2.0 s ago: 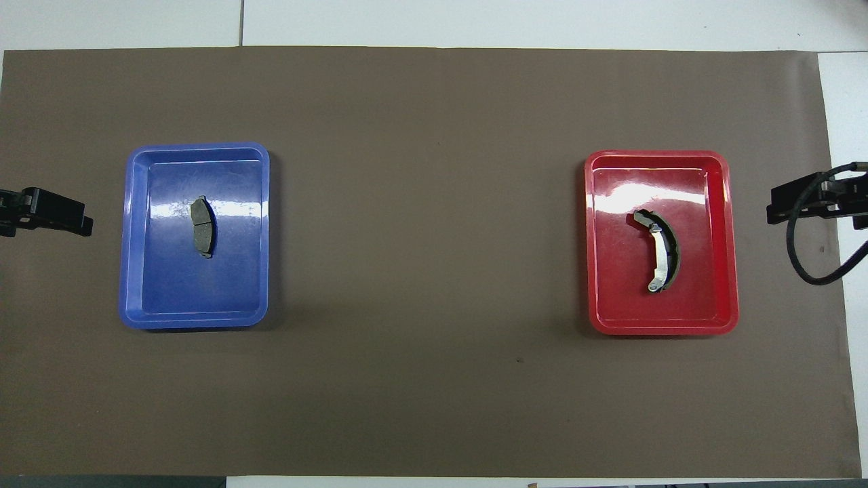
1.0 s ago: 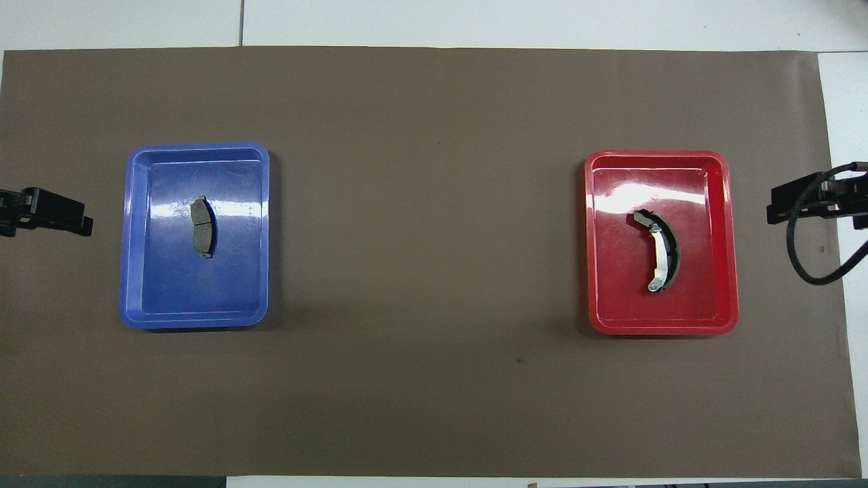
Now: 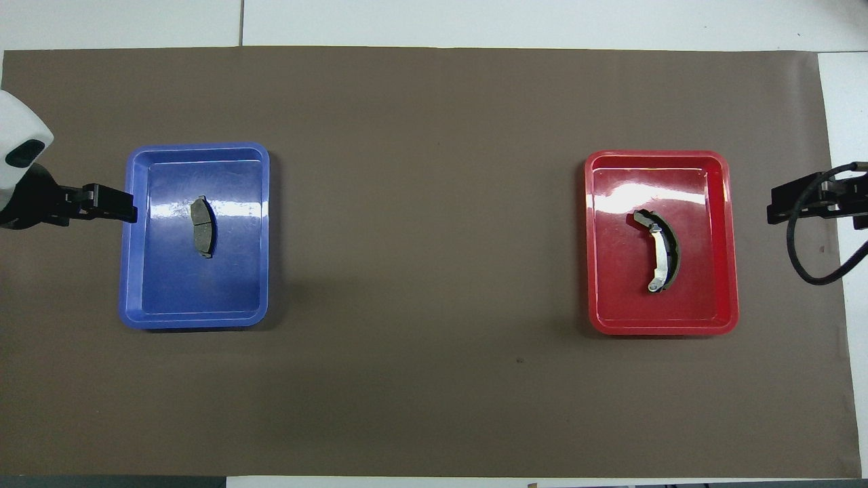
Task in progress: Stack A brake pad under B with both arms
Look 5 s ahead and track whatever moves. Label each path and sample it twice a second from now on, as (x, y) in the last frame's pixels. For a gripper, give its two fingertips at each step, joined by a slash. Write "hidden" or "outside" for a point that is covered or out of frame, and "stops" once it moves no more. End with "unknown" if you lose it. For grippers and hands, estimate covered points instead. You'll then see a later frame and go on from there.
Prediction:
small dark brake pad: (203, 226) (203, 226) (203, 226) (208, 220) (220, 201) (289, 202) hidden hidden (410, 248) stops
robot's left gripper: (129, 212)/(65, 217) (195, 209)/(143, 214) (228, 230)/(183, 236) (219, 233)/(195, 236) (215, 216)/(195, 217) (314, 214)/(293, 212) (395, 242)/(376, 240) (417, 258)/(398, 254) (410, 250)/(363, 244) (270, 221)/(216, 219) (157, 211)/(101, 208)
robot's right gripper: (856, 219)/(774, 215) (856, 219)/(774, 215) (857, 219)/(775, 215) (856, 219)/(775, 215) (857, 220)/(775, 215) (828, 212)/(753, 207) (730, 233)/(674, 229) (699, 247)/(650, 243) (689, 252)/(642, 251) stops

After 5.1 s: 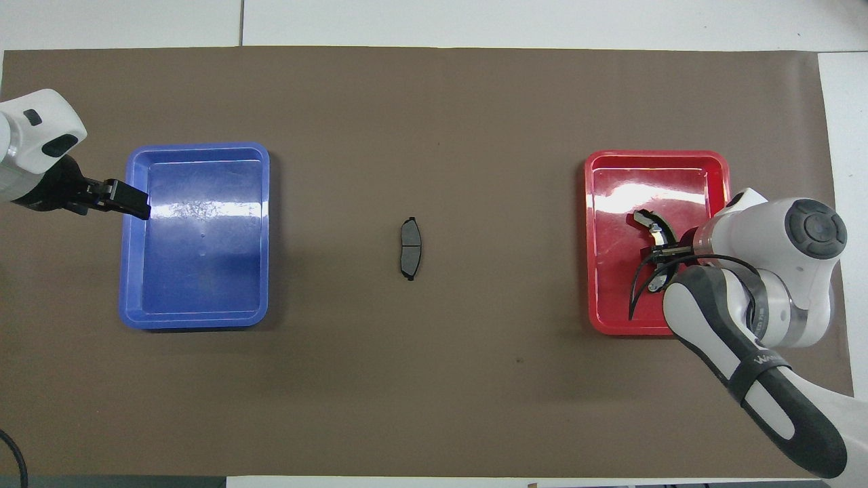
curved brake shoe: (658, 249) (660, 249) (630, 232) (538, 224) hidden hidden hidden hidden hidden hidden hidden
robot's left gripper: (143, 210)/(85, 207) (98, 216)/(30, 212) (94, 224)/(26, 219) (89, 223)/(19, 222) stops
robot's right gripper: (682, 254)/(646, 257) (674, 257)/(653, 258) (659, 235)/(635, 236) (543, 233)/(518, 233) (457, 235)/(434, 233) (443, 246)/(421, 245) (443, 256)/(421, 255) (440, 257)/(419, 255) (435, 259)/(413, 258) (435, 259)/(414, 258) (446, 259)/(405, 255)

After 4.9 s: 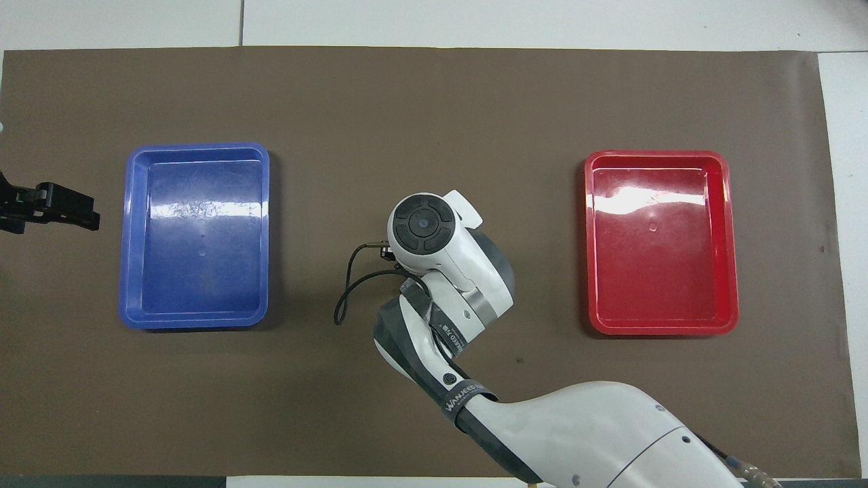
robot's right gripper: (440, 259)/(410, 257) (462, 240)/(412, 233) (620, 170)/(561, 158) (770, 180)/(699, 171) (833, 222)/(755, 209) (834, 224)/(756, 212) (835, 229)/(758, 216) (842, 227)/(763, 215) (865, 228)/(782, 215) stops

